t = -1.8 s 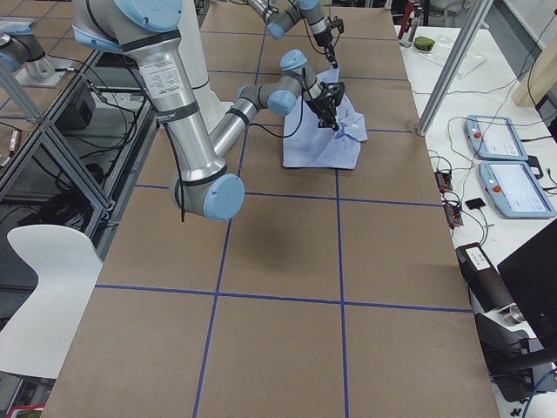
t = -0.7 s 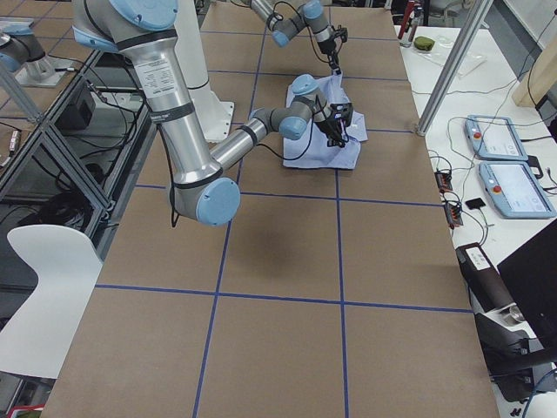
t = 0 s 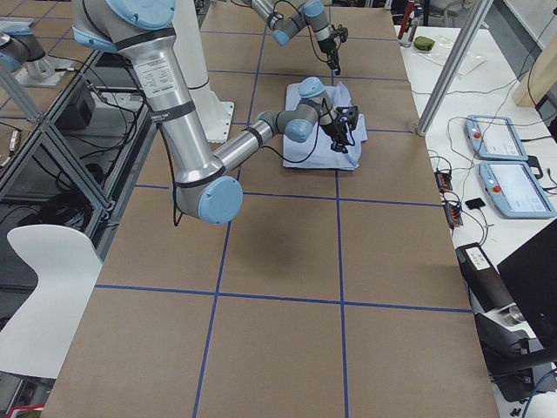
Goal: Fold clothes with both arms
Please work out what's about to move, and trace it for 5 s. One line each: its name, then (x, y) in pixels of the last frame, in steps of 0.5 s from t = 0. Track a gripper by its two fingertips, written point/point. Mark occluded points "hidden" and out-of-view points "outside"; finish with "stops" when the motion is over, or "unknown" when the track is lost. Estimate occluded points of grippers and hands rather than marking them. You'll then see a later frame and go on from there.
light blue shirt: (324, 127) (324, 127) (324, 127) (324, 127) (324, 127) (324, 127) (328, 120) (334, 110) (339, 106) (344, 107) (347, 107)
robot's left gripper: (339, 73)/(338, 75) (330, 65)/(326, 72) (306, 73)/(302, 78) (296, 83)/(293, 87) (296, 86)/(294, 89) (294, 88)/(294, 88) (303, 81)/(303, 81) (342, 71)/(342, 71) (376, 76)/(376, 76) (385, 74)/(384, 76) (372, 57)/(368, 66)
robot's right gripper: (347, 146)/(346, 152) (348, 136)/(344, 155) (348, 136)/(344, 156) (348, 136)/(344, 155) (349, 136)/(345, 155) (349, 135)/(345, 155) (348, 136)/(344, 155) (348, 136)/(344, 155) (348, 134)/(344, 153) (345, 131)/(342, 150) (334, 121)/(327, 138)

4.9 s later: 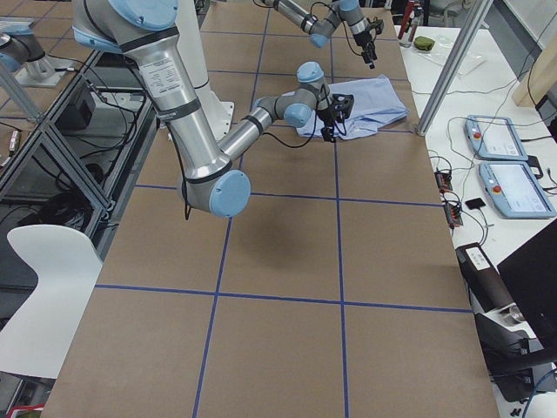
robot's left gripper: (375, 62)/(373, 69) (369, 55)/(365, 63) (368, 54)/(364, 62) (367, 55)/(363, 63) (366, 55)/(363, 63) (366, 55)/(363, 63) (366, 55)/(362, 64) (366, 56)/(362, 64) (366, 56)/(362, 64) (366, 56)/(362, 64) (348, 66)/(345, 72)
robot's right gripper: (340, 124)/(334, 142) (318, 119)/(308, 134) (309, 124)/(297, 136) (310, 125)/(298, 136) (306, 127)/(296, 137) (307, 128)/(297, 137) (308, 127)/(299, 135) (307, 128)/(303, 132) (307, 130)/(306, 131) (294, 128)/(294, 129) (283, 120)/(283, 120)

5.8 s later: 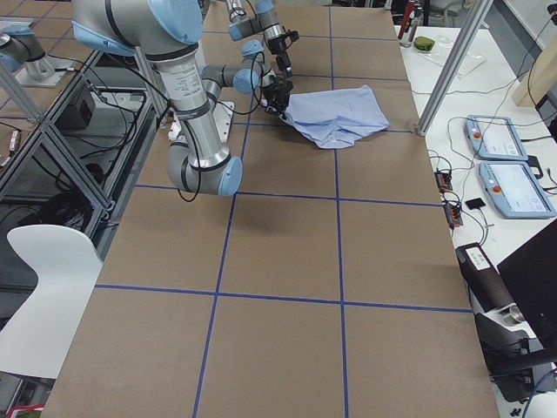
light blue shirt: (334, 115) (334, 115) (334, 115) (334, 115) (334, 115) (330, 115) (316, 116) (301, 117) (301, 118) (305, 119) (309, 119)
robot's left gripper: (287, 79)/(290, 78) (273, 92)/(278, 92) (266, 97)/(271, 98) (264, 100)/(268, 101) (263, 103)/(266, 103) (265, 102)/(265, 102) (262, 85)/(262, 85) (258, 62)/(258, 62) (286, 66)/(287, 66) (311, 72)/(311, 72) (320, 80)/(320, 80)
robot's right gripper: (286, 119)/(285, 119) (287, 119)/(286, 119) (287, 119)/(286, 120) (287, 119)/(286, 120) (287, 119)/(286, 120) (287, 120)/(286, 121) (278, 117)/(277, 117) (260, 104)/(259, 104) (274, 105)/(273, 106) (301, 106)/(300, 107) (326, 111)/(325, 112)

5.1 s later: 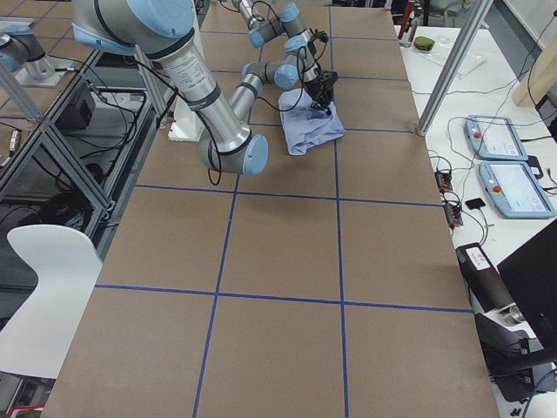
robot's left gripper: (322, 83)/(322, 83) (323, 87)/(324, 89) (323, 74)/(323, 80) (324, 47)/(318, 55) (329, 14)/(320, 24) (323, 8)/(316, 16) (321, 8)/(316, 16) outside/(311, 2) outside stops
robot's right gripper: (330, 114)/(330, 115) (334, 124)/(333, 125) (344, 113)/(337, 124) (347, 125)/(341, 140) (344, 173)/(347, 193) (319, 234)/(325, 260) (277, 267)/(277, 296) (278, 258)/(279, 288) (284, 256)/(285, 285) stops

